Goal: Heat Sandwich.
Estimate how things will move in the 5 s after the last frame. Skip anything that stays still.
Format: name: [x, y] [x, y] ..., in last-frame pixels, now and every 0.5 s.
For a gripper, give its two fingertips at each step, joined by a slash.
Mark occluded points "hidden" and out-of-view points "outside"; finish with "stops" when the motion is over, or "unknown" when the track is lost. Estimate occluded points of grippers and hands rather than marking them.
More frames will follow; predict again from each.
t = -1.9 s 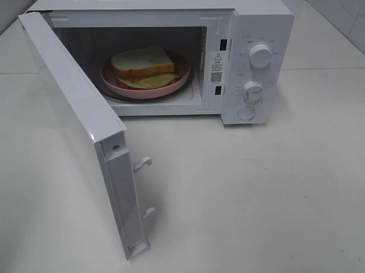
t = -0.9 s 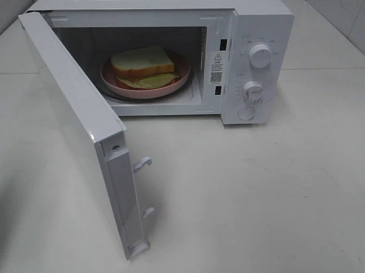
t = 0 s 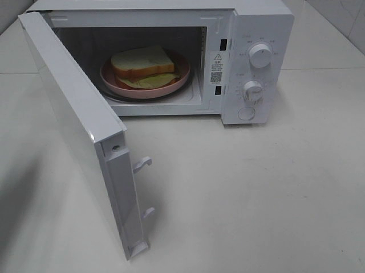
white microwave door: [82, 125] [82, 125] [120, 98] [134, 78] [135, 74] [135, 73] stops
left gripper: outside [50, 99]/[52, 103] [86, 93]/[88, 97] [125, 82]/[128, 86] [149, 76]/[153, 80] [171, 72]/[175, 74] [192, 67]/[196, 69] [197, 65]/[202, 67] [196, 61]/[200, 64] [194, 75]/[199, 78] [189, 104]/[193, 108]

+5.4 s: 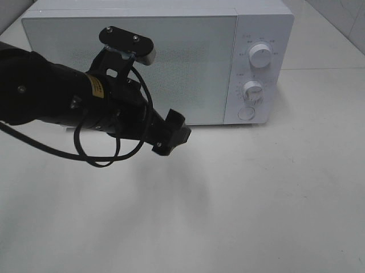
left gripper: [184, 129]/[188, 134] [109, 119]/[113, 124] [33, 109]/[37, 114] outside outside outside outside outside outside outside outside

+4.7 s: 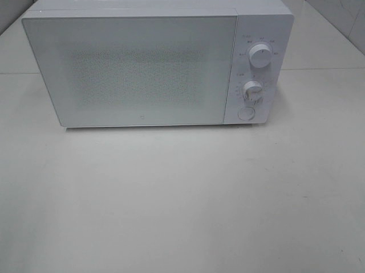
right gripper: outside outside outside outside outside [359, 82]/[364, 77] [331, 73]/[364, 69] [297, 84]/[341, 80] [270, 92]/[319, 88] [259, 107]/[308, 106] [259, 107]/[308, 106]

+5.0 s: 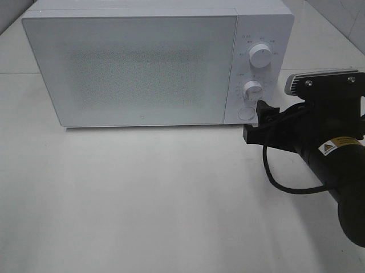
right gripper: [259, 107]/[308, 106] [244, 105]/[293, 105] [239, 98]/[284, 98] [237, 93]/[276, 94] [241, 92]/[266, 92] [242, 91]/[263, 92] [242, 90]/[263, 94] [245, 86]/[261, 98] [249, 83]/[257, 101] [251, 82]/[255, 101] [252, 81]/[254, 102]

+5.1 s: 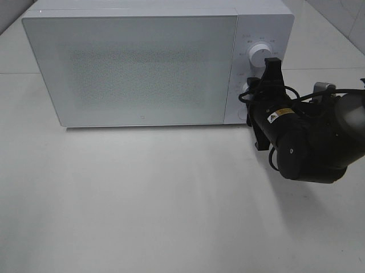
right gripper: [253, 81]/[253, 102] [254, 81]/[251, 102] [254, 81]/[251, 102] [256, 80]/[250, 111] [259, 73]/[252, 115] [273, 84]/[268, 126] [270, 104]/[278, 144] [250, 125]/[269, 137] [248, 146]/[263, 120] [269, 165]/[282, 138] outside

